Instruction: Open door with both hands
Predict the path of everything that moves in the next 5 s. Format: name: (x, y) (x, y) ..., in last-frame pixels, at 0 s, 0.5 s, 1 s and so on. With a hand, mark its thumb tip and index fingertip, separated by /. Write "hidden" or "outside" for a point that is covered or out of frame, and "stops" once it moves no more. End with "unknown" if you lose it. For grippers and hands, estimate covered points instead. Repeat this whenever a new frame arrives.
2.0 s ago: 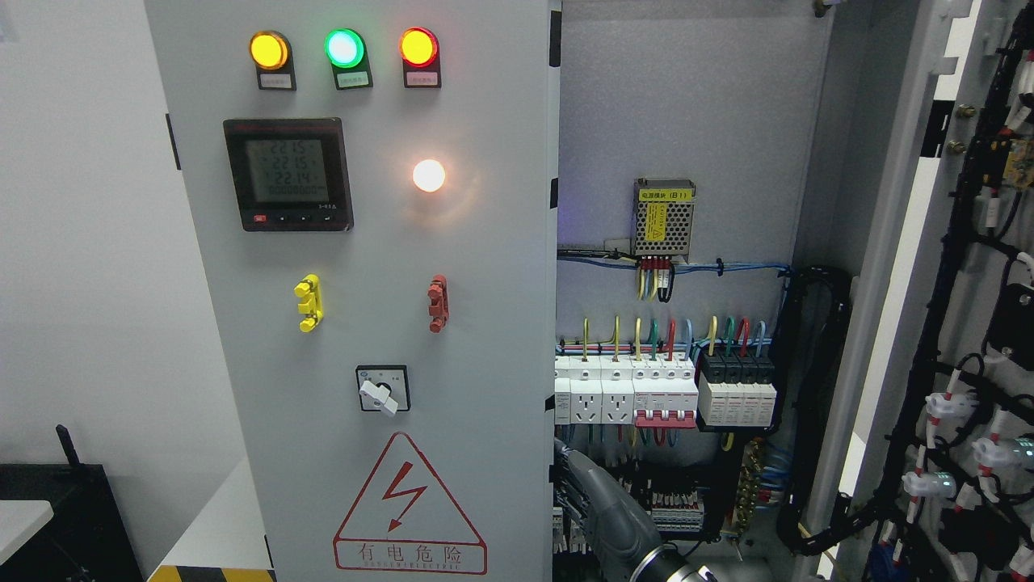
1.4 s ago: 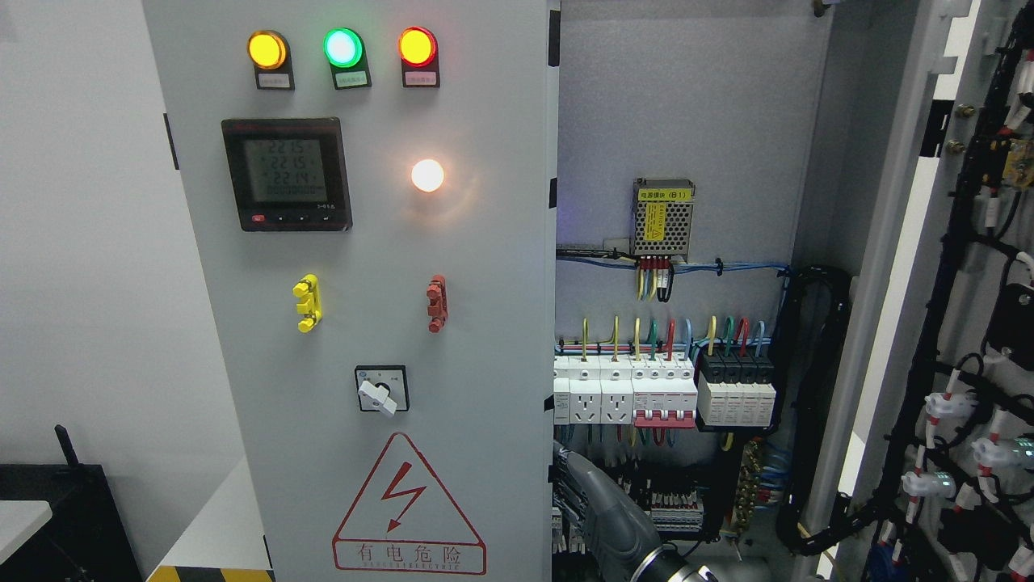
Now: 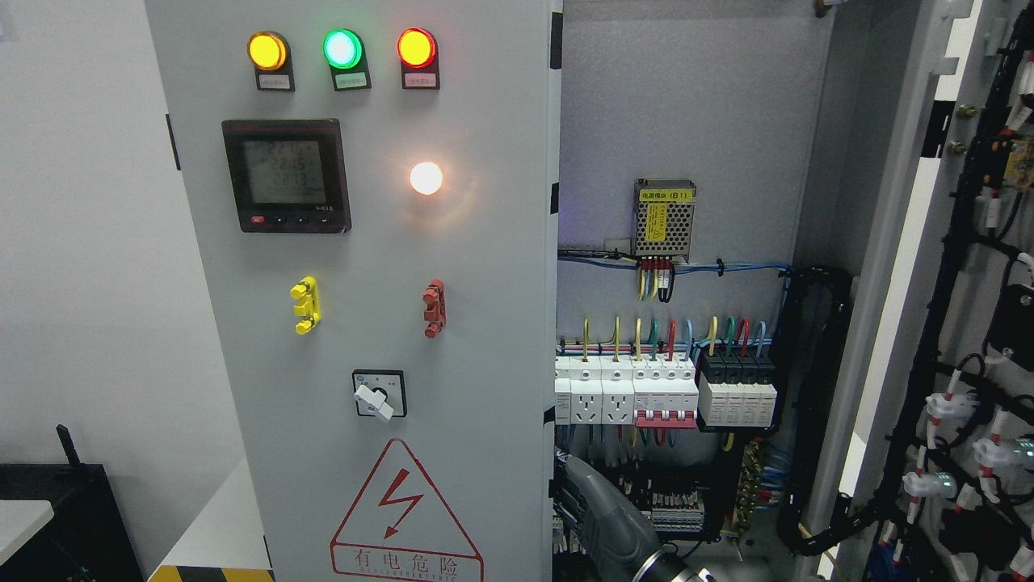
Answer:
grey cabinet door with meter and indicator lamps: (378, 291) (378, 291) (376, 291) (376, 291) (376, 291) (375, 293) (373, 294) (370, 296) (366, 299) (362, 301) (356, 303)
right hand: (557, 451)/(535, 467) (557, 451)/(535, 467) (556, 457)/(533, 472) (556, 458)/(533, 474) (556, 458)/(533, 474) (554, 462)/(530, 478) (551, 469)/(527, 485) (545, 482)/(520, 497) (539, 495)/(514, 510) (533, 505)/(507, 520) (526, 517)/(498, 533)

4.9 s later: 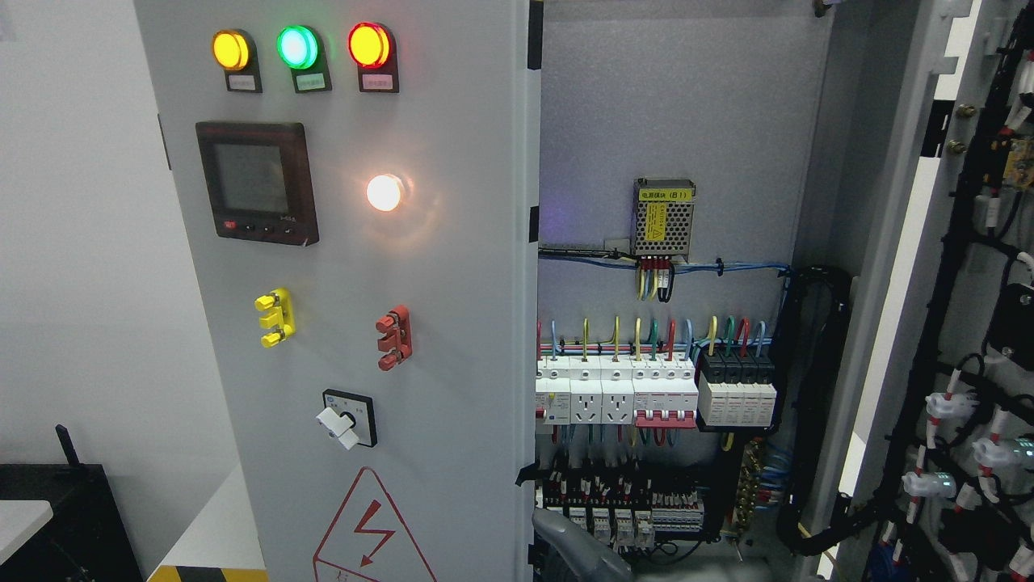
grey cabinet door with meter and indicator lamps: (359, 302) (350, 305) (342, 307) (328, 309) (311, 312) (294, 314) (275, 316) (256, 318) (237, 319) (217, 320) (192, 320)
right hand: (528, 511)/(502, 527) (519, 529)/(489, 543) (510, 542)/(480, 557) outside outside outside outside outside outside outside outside

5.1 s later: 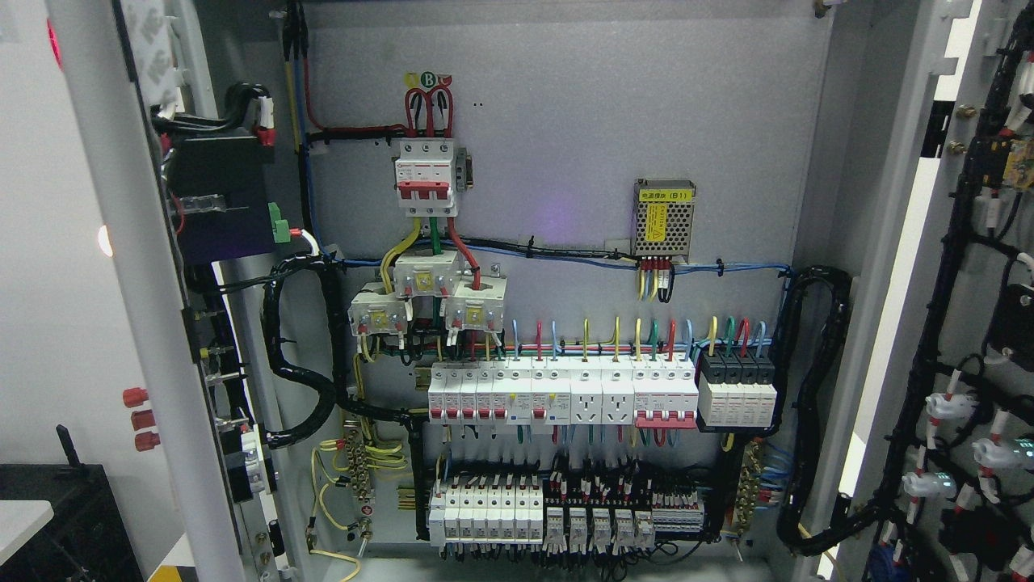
grey cabinet door with meter and indicator lamps: (189, 320) (163, 320) (136, 320) (115, 320) stops
right hand: outside outside outside outside outside (288, 580)/(262, 572) (403, 566)/(393, 542) (484, 567)/(476, 542) (542, 575)/(531, 555) outside outside

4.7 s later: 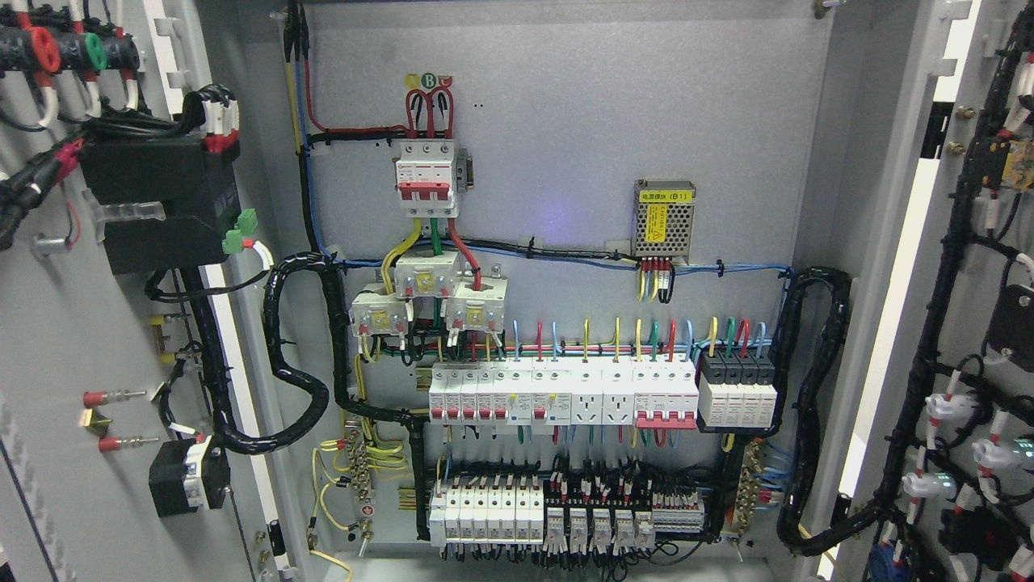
grey cabinet door with meter and indicator lamps: (111, 320) (111, 320) (111, 320) (111, 320) (111, 320) (108, 320) (99, 320) (89, 320) (75, 319) (60, 317) (48, 315)

